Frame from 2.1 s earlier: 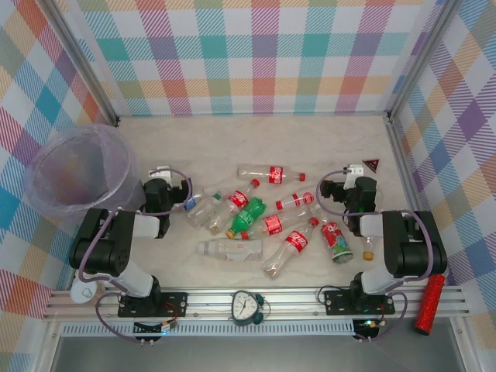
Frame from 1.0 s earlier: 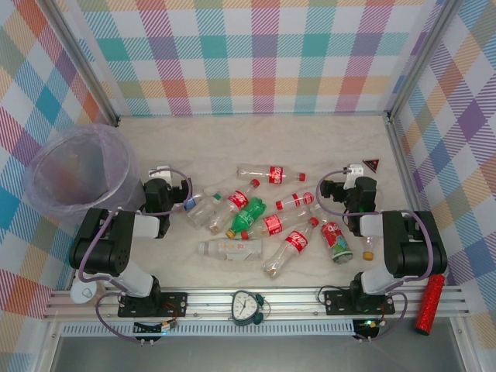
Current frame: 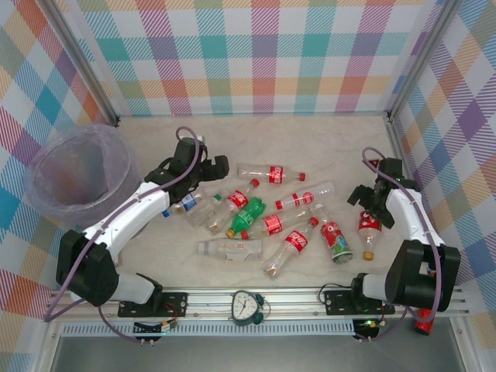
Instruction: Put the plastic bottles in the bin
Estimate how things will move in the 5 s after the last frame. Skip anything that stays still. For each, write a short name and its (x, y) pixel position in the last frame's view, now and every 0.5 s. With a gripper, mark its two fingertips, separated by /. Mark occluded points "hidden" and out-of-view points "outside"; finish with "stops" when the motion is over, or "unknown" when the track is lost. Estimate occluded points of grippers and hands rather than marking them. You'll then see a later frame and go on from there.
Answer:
red-label bottle with orange cap: (370, 225) (361, 224) (350, 210) (309, 182) (284, 191) (282, 188) (277, 182) (235, 150) (153, 120) (82, 137) (78, 160)
robot's left gripper: (194, 166)/(221, 163) (208, 176)/(232, 167) (225, 169)/(243, 156) (260, 171)/(275, 159) (274, 170)/(287, 161) (277, 170)/(286, 164) (273, 166)/(283, 161) (238, 132)/(251, 129) (109, 99)/(125, 90) (30, 115)/(53, 104) (65, 151)/(81, 142)
robot's right gripper: (355, 203)/(380, 219) (349, 214)/(370, 229) (351, 198)/(365, 208) (292, 180)/(301, 181) (277, 189)/(282, 189) (274, 187)/(280, 187) (275, 182)/(285, 180) (297, 162)/(311, 163) (295, 167)/(309, 171) stops

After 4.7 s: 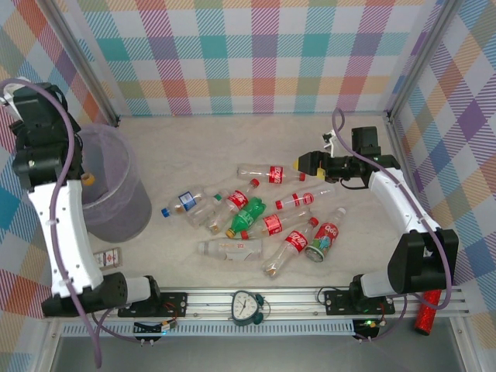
grey bin with purple liner: (88, 181) (91, 185) (103, 179) (123, 163) (158, 141) (196, 137) (204, 136) stops
red-label bottle with orange cap: (54, 143) (94, 171) (115, 171) (136, 158) (171, 139) (200, 142) (206, 144) (206, 144) (206, 144) (206, 144) hidden
red-and-green-label bottle with white cap: (326, 236) (326, 236) (326, 236) (326, 236) (326, 236) (328, 237) (329, 237) (329, 237) (329, 237) (331, 237) (332, 207)
clear bottle with green cap: (204, 211) (204, 211) (204, 211) (204, 211) (207, 214) (213, 221) stops
green bottle with yellow cap: (246, 217) (246, 217) (246, 217) (246, 217) (250, 218) (261, 224) stops
clear cola bottle with red cap: (277, 223) (277, 223) (277, 223) (277, 223) (279, 224) (285, 230) stops
clear cola bottle with red cap: (270, 174) (270, 174) (270, 174) (270, 174) (270, 174) (277, 168) (280, 161) (281, 157) (280, 164) stops
clear bottle with white label: (232, 250) (232, 250) (232, 250) (232, 250) (231, 251) (228, 263) stops
robot's left gripper: (26, 125)/(46, 114) (78, 160)/(93, 153) (101, 173)/(115, 166) (121, 150)/(134, 144) (168, 134)/(181, 130) (205, 139)/(217, 138) (203, 136)/(220, 135) (189, 111)/(213, 110) (171, 106)/(198, 103) (182, 137)/(205, 130) (199, 134)/(221, 128)
robot's right gripper: (294, 166)/(307, 172) (294, 169)/(308, 174) (294, 171)/(308, 177) (296, 172)/(310, 178) (298, 172)/(314, 177) (300, 173)/(317, 179) (317, 173)/(339, 185) (325, 213)/(346, 228) (318, 235)/(336, 248) (318, 241)/(335, 253) (323, 222)/(337, 231)

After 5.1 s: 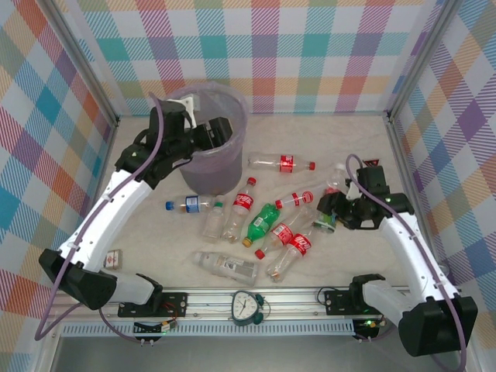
red-and-green-label bottle with white cap: (332, 199) (300, 160) (292, 159) (287, 159) (283, 150) (251, 119) (199, 90) (201, 111) (202, 126) (203, 131) (206, 136)
robot's left gripper: (206, 132)/(228, 127) (256, 140)/(277, 137) (285, 151)/(302, 148) (288, 151)/(301, 149) (284, 149)/(296, 147) (257, 104)/(271, 101) (185, 72)/(200, 66) (192, 91)/(208, 90) (199, 129)/(214, 130) (202, 132)/(216, 133) (200, 132)/(218, 133)
robot's right gripper: (319, 209)/(332, 217) (294, 177)/(301, 178) (284, 176)/(288, 177) (283, 176)/(288, 176) (284, 177)/(295, 177) (293, 171)/(307, 171) (293, 172)/(308, 173) (295, 175)/(312, 176) (297, 177)/(315, 179) (297, 179)/(315, 181) (297, 181)/(316, 183)

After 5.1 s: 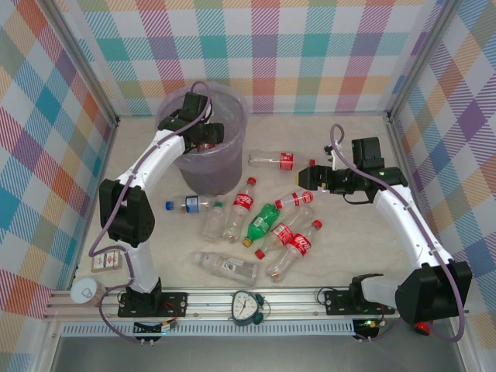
red-and-green-label bottle with white cap: (207, 136) (213, 143) stops
slim clear bottle with red cap: (307, 197) (307, 197) (307, 197) (307, 197) (307, 197) (308, 198) (308, 195) (308, 188) (308, 182) (299, 183) (296, 182)
robot's left gripper: (200, 132)/(218, 133) (198, 125)/(221, 126) (189, 107)/(216, 108) (181, 123)/(210, 125) (192, 157)/(219, 160) (198, 155)/(225, 159) (198, 155)/(225, 159) (222, 145)/(248, 151) (268, 156)/(294, 166) (285, 172)/(309, 178) (289, 179)/(309, 184)
robot's right gripper: (297, 181)/(316, 183) (298, 181)/(318, 183) (313, 177)/(335, 188) (321, 184)/(337, 200) (313, 181)/(329, 201) (316, 186)/(327, 201) (322, 180)/(332, 192) (330, 161)/(340, 172) (316, 157)/(325, 165) (304, 159)/(312, 166) (303, 159)/(310, 166)

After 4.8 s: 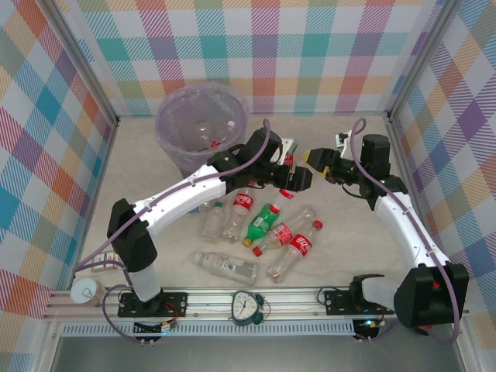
slim clear bottle with red cap: (295, 181) (296, 183) (297, 181) (289, 154) (241, 102) (211, 93) (216, 114) (219, 127) (219, 133) (214, 138) (207, 143)
robot's left gripper: (287, 176)/(310, 181) (292, 182)/(306, 185) (296, 182)/(306, 185) (290, 154)/(300, 158) (232, 92)/(245, 93) (198, 87)/(211, 85) (211, 115)/(223, 116) (212, 130)/(226, 131) (205, 128)/(231, 131) (199, 130)/(219, 133) (190, 137)/(214, 142)
robot's right gripper: (304, 158)/(311, 165) (302, 160)/(308, 168) (303, 156)/(316, 168) (325, 151)/(342, 164) (320, 152)/(335, 164) (320, 157)/(337, 168) stops

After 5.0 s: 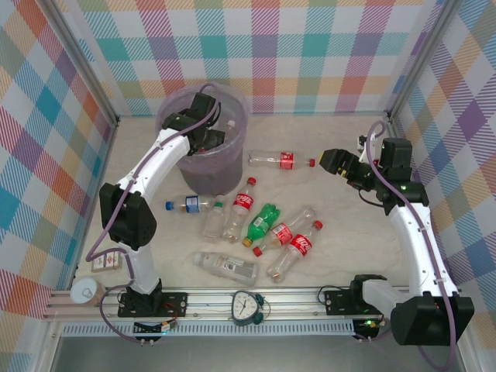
blue-label bottle with blue cap: (191, 204) (191, 204) (191, 204) (191, 204) (191, 204) (191, 204) (191, 204) (184, 199) (154, 178) (137, 159) (168, 146)
robot's left gripper: (190, 137)/(214, 142) (191, 136)/(216, 141) (181, 119)/(210, 124) (147, 167)/(178, 164) (160, 221)/(178, 203) (178, 218)/(183, 196) (185, 217)/(186, 195) (187, 210)/(187, 197) (165, 200)/(166, 187) (118, 158)/(125, 144) (153, 101)/(167, 93)

